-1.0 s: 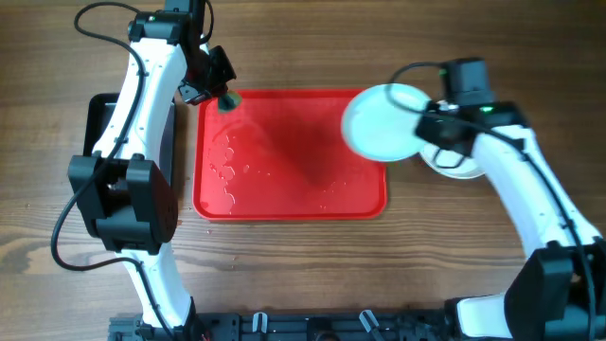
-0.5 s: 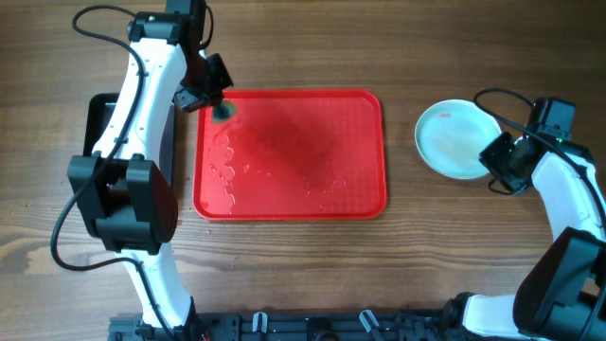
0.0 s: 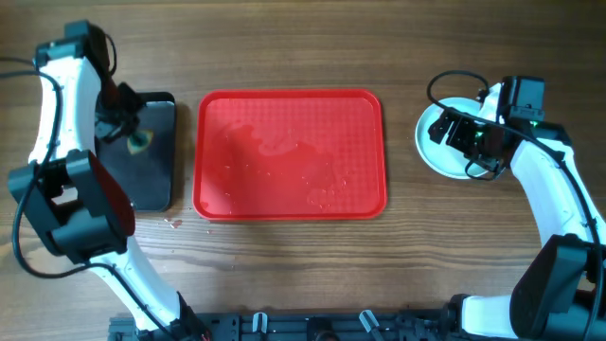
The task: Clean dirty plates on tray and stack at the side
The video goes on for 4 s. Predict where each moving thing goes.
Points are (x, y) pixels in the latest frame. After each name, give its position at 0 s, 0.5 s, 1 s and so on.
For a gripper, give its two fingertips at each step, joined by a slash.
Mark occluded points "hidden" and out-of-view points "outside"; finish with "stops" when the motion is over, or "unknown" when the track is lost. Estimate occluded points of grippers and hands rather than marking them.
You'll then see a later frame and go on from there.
green sponge: (139, 141) (139, 162) stops
robot's left gripper: (134, 135)/(134, 134) (108, 153)/(147, 122) (81, 135)/(123, 98) (81, 135)/(122, 98) (81, 136)/(122, 98) (61, 124)/(107, 84) (139, 189)/(181, 172) (152, 183)/(200, 179) (151, 183)/(200, 178)
robot's right gripper: (431, 129)/(468, 149) (440, 111)/(481, 130) (489, 133)/(541, 155) (419, 172)/(470, 160) (414, 179)/(462, 169) stops

